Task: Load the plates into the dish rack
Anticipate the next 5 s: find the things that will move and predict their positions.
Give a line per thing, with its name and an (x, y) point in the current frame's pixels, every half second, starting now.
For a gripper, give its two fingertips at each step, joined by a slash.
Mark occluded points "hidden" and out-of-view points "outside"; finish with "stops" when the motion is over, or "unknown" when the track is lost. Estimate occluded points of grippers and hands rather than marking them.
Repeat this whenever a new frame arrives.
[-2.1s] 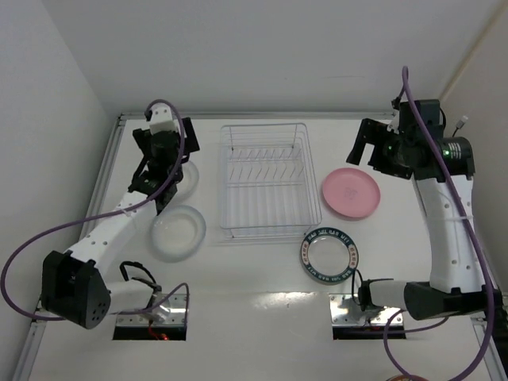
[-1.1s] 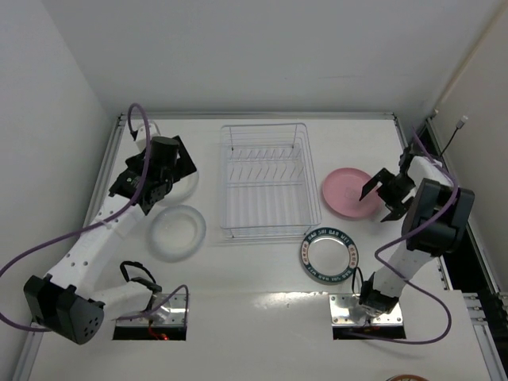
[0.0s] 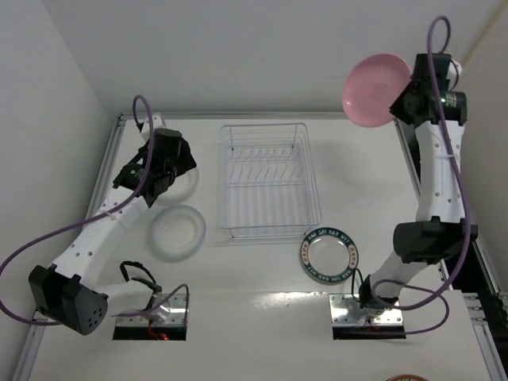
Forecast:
pink plate: (377, 90) (314, 113) (310, 134) (311, 135) (308, 134) (307, 129) (301, 126) (296, 129) (296, 131) (293, 131) (287, 117)
robot's left gripper: (172, 165)/(187, 159) (172, 164)/(188, 158) (170, 165)/(186, 158) (166, 165)/(185, 157) (170, 165)/(189, 159) (197, 157)/(227, 156) (264, 153)/(286, 171) (297, 160)/(312, 187) (307, 159)/(314, 169) (312, 164)/(312, 164) (292, 123)/(292, 123)
robot's right gripper: (396, 113)/(396, 113) (336, 142)/(336, 142) (331, 142)/(331, 142) (335, 139)/(335, 139) (332, 140)/(332, 140) (337, 131)/(338, 131) (328, 137)/(328, 137) (324, 140)/(324, 140) (323, 144)/(323, 144) (320, 143)/(323, 144) (337, 115)/(367, 127)

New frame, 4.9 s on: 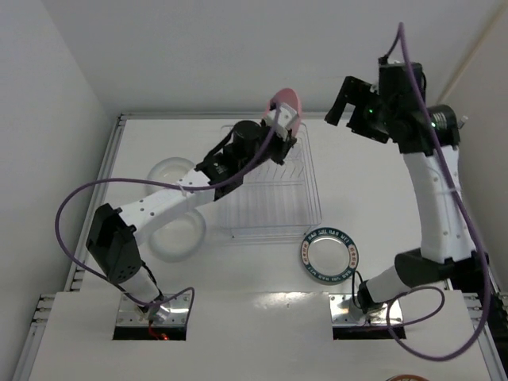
pink plate: (283, 117) (298, 117) (302, 139) (302, 135) (302, 135) (300, 149) (297, 152) stops
robot's left gripper: (296, 139)/(296, 139) (306, 113)/(306, 113) (309, 131)/(309, 131) (311, 127)/(311, 127) (310, 126)/(310, 126) (304, 137)/(307, 136) (296, 137)/(317, 131) (283, 110)/(306, 112) (246, 122)/(273, 129) (235, 128)/(263, 135) (226, 124)/(254, 130)
robot's right gripper: (327, 117)/(358, 129) (348, 124)/(379, 138) (357, 129)/(390, 143) (357, 132)/(389, 145) (357, 133)/(388, 146) (357, 136)/(388, 149) (355, 142)/(386, 155) (359, 217)/(386, 235) (339, 256)/(363, 276) (338, 259)/(356, 276) (355, 268)/(355, 268)

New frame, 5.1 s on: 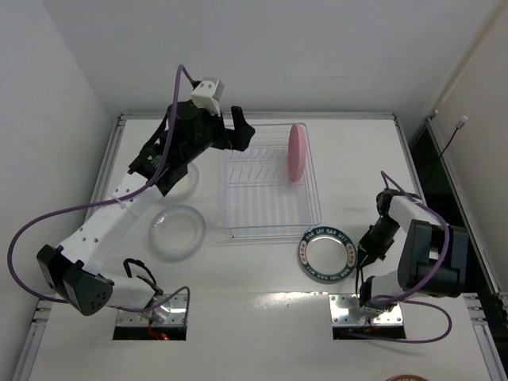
plate with green lettered rim: (327, 254) (327, 254) (326, 252) (325, 239) (338, 222) (340, 213) (347, 200) (346, 197) stops
robot's left gripper: (225, 124)/(254, 129) (222, 123)/(250, 128) (211, 123)/(239, 127) (209, 125)/(237, 128) (210, 126)/(238, 129) (209, 126)/(237, 129) (215, 128)/(241, 131) (252, 146)/(276, 163) (285, 163)/(305, 190) (315, 189)/(329, 218) (331, 208)/(344, 237)
robot's right gripper: (357, 267)/(357, 267) (347, 247)/(360, 258) (349, 255)/(350, 256) (350, 251)/(351, 251) (361, 236)/(362, 236) (363, 226)/(364, 226) (370, 204)/(370, 204) (364, 199)/(364, 199) (362, 197)/(362, 197) (363, 190)/(363, 190) (361, 192)/(361, 192)

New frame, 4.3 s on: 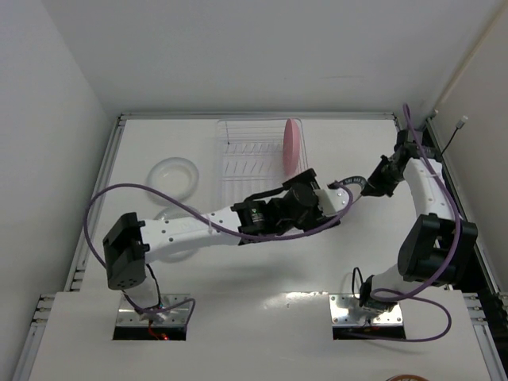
plate with green lettered rim: (342, 195) (344, 196) (346, 196) (347, 195) (341, 195) (342, 193) (352, 178) (362, 162) (345, 128) (301, 109) (279, 136)
robot's left gripper: (307, 184)/(322, 213) (322, 201)/(336, 229) (342, 207)/(355, 232) (343, 209)/(355, 227) (353, 202)/(353, 202) (354, 201)/(354, 201) (352, 203)/(352, 203) (332, 190)/(348, 211) (277, 129)/(307, 151) (217, 127)/(251, 136) (174, 130)/(211, 130)
robot's right gripper: (363, 193)/(363, 193) (362, 192)/(362, 192) (361, 192)/(361, 192) (361, 193)/(361, 193) (360, 191)/(360, 191) (354, 189)/(361, 195) (354, 197)/(354, 197) (367, 188)/(368, 189) (370, 126)/(371, 126) (301, 116)/(302, 116) (286, 136)/(286, 136)

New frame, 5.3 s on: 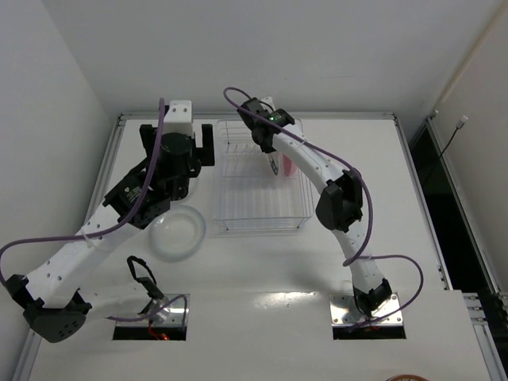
white plate: (172, 180) (172, 180) (172, 180) (172, 179) (171, 178) (170, 177) (176, 167) (182, 153) (181, 146) stops
robot's left gripper: (167, 140)/(204, 140) (167, 164)/(199, 162) (180, 177)/(206, 174) (180, 180)/(204, 177) (182, 182)/(203, 179) (191, 179)/(196, 178) (189, 168)/(193, 167) (186, 132)/(186, 132) (181, 128)/(181, 128) stops
robot's right gripper: (279, 147)/(279, 147) (274, 144)/(296, 142) (288, 124)/(315, 126) (300, 132)/(328, 132) (308, 137)/(335, 138) (312, 137)/(339, 139) (312, 145)/(338, 148) (290, 147)/(313, 148) (280, 145)/(304, 144) (302, 146)/(326, 145) (286, 139)/(310, 139)

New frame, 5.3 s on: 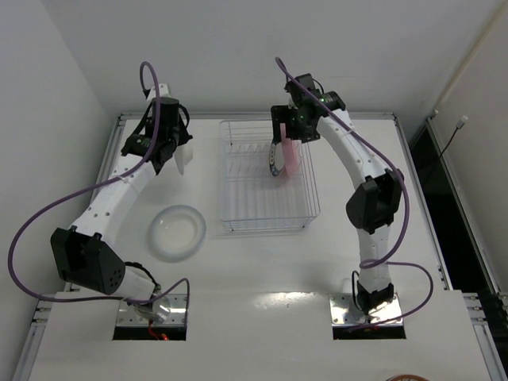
pink plate: (289, 148) (293, 148) (299, 147) (303, 146) stops
plate with green lettered rim: (277, 151) (280, 150) (284, 150) stops
white plate: (181, 148) (208, 143) (240, 136) (268, 133) (272, 135) (274, 141) (273, 143) stops
white wire dish rack: (268, 175) (271, 175) (275, 175) stops
robot's left gripper: (181, 131)/(181, 131) (185, 129)/(185, 129) (219, 101)/(219, 101) (266, 119)/(266, 119) (273, 121)/(273, 121) (275, 124)/(275, 124) (271, 128)/(271, 128) (268, 129)/(268, 129) (266, 130)/(266, 130) (269, 128)/(269, 128) (269, 121)/(269, 121)
robot's right gripper: (277, 142)/(301, 141) (294, 145)/(317, 145) (299, 127)/(322, 132) (296, 136)/(318, 140) (305, 134)/(327, 139) (306, 139)/(328, 145) (306, 142)/(328, 148) (307, 146)/(329, 152) stops

